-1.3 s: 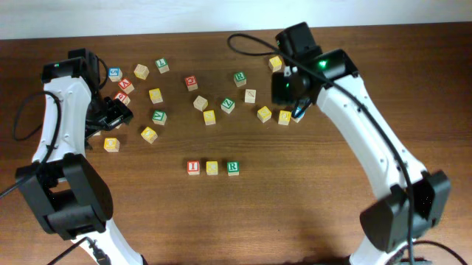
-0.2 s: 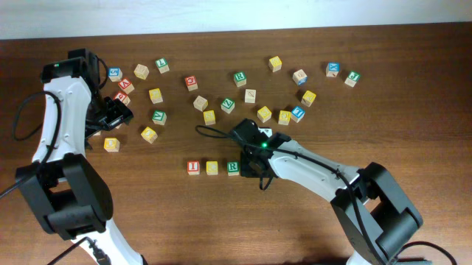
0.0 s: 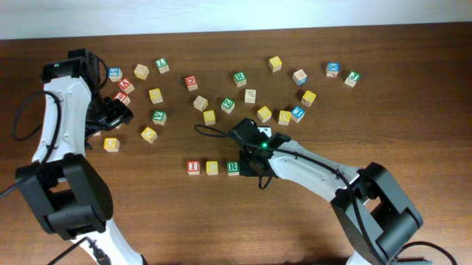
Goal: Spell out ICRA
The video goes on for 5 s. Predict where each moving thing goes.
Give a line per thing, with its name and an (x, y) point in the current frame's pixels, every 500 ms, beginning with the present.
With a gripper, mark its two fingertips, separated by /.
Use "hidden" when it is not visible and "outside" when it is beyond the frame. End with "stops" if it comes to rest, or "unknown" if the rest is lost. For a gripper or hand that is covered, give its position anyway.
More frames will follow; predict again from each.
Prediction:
robot's left gripper: (93, 148)/(125, 127) (93, 148)/(125, 127) (93, 148)/(125, 127) (93, 148)/(125, 127) (93, 148)/(125, 127) (93, 148)/(125, 127) (125, 144)/(151, 122) (140, 153)/(175, 145) (161, 155)/(161, 155) (172, 167)/(172, 167) (179, 170)/(179, 170)
robot's right gripper: (250, 166)/(259, 166) (247, 167)/(255, 167) (245, 169)/(260, 168) (248, 158)/(275, 156) (293, 190)/(335, 189) (297, 147)/(336, 155) (310, 139)/(348, 148) (294, 137)/(330, 146) (304, 155)/(304, 155) (278, 161)/(278, 161) (270, 161)/(270, 161)

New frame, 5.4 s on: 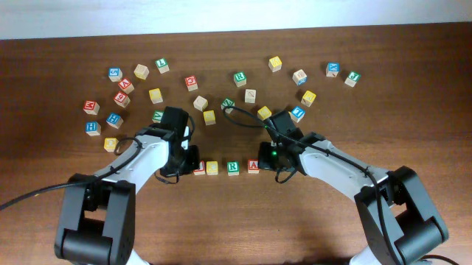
red letter I block: (199, 168) (204, 168) (209, 169) (209, 169) (209, 169) (215, 167) stops
yellow letter C block: (212, 168) (216, 168) (220, 169) (220, 169) (220, 169) (226, 167) stops
red letter A block: (254, 166) (251, 167) (248, 169) (246, 169) (243, 169) (248, 168) (249, 169) hidden hidden hidden hidden
robot's left gripper: (191, 170)/(191, 170) (198, 172)/(198, 172) (202, 173)/(202, 173) (202, 173)/(202, 173) (202, 173)/(202, 173) (207, 171)/(207, 171) (190, 175)/(190, 175) (169, 171)/(169, 171) (164, 172)/(168, 170) (175, 173)/(175, 173) (166, 174)/(166, 174)
robot's right gripper: (265, 162)/(265, 162) (255, 162)/(255, 162) (263, 170)/(263, 170) (254, 170)/(254, 170) (252, 166)/(252, 166) (254, 165)/(254, 165) (270, 176)/(270, 176) (253, 182)/(253, 182) (249, 178)/(249, 178) (244, 175)/(245, 175) (236, 182)/(236, 182)

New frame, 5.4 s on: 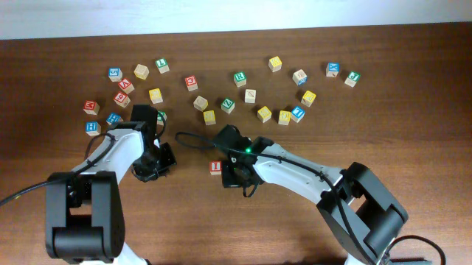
robot's left gripper: (166, 174)/(166, 174) (166, 174)/(166, 174) (184, 176)/(184, 176) (203, 171)/(203, 171) (206, 172)/(206, 172) (204, 172)/(204, 172) (167, 175)/(167, 175) (160, 176)/(160, 176) stops
robot's right gripper: (234, 180)/(234, 180) (232, 178)/(232, 178) (250, 167)/(250, 167) (264, 161)/(264, 161) (253, 165)/(253, 165) (252, 166)/(252, 166) (245, 132)/(246, 132) (227, 150)/(227, 150) (229, 155)/(229, 155) stops

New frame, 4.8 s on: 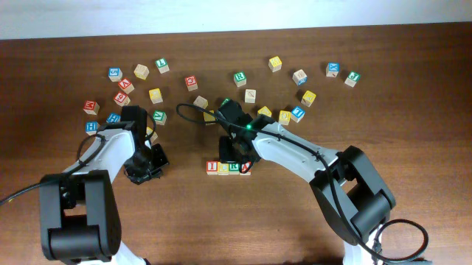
robot's left gripper: (160, 176)/(160, 176) (160, 176)/(160, 176) (160, 176)/(160, 176) (187, 166)/(187, 166) (205, 171)/(205, 171) (205, 171)/(205, 171) (203, 172)/(205, 172) (195, 171)/(197, 171) (190, 175)/(190, 175) (149, 167)/(185, 157) (147, 167)/(183, 156)
robot's right gripper: (230, 157)/(230, 157) (230, 158)/(230, 158) (230, 157)/(230, 157) (269, 159)/(269, 159) (253, 166)/(253, 166) (251, 165)/(251, 165) (252, 165)/(254, 165) (253, 166)/(255, 166) (258, 168)/(276, 170) (290, 168)/(331, 169) (307, 215)/(346, 214)

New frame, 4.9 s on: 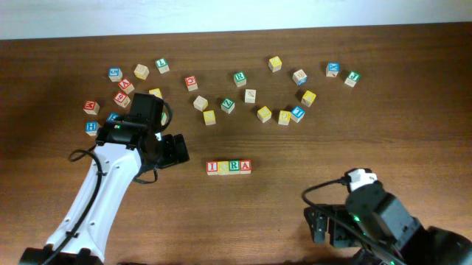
robot's right gripper: (306, 213)/(345, 212) (306, 216)/(345, 215) (325, 203)/(362, 209) (317, 196)/(352, 187) (309, 179)/(342, 166) (308, 169)/(344, 152) (318, 161)/(355, 149) (315, 166)/(352, 155) (323, 162)/(360, 156) stops

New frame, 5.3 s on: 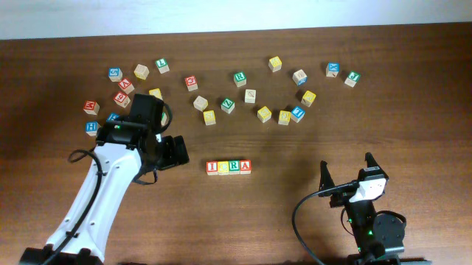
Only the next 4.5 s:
robot's left gripper: (146, 169)/(182, 158) (141, 167)/(179, 157) (139, 162)/(178, 159) (123, 186)/(163, 181) (126, 182)/(166, 180) (128, 164)/(169, 167) (115, 159)/(157, 159) (118, 169)/(158, 166) (117, 169)/(158, 166) (114, 170)/(155, 166)

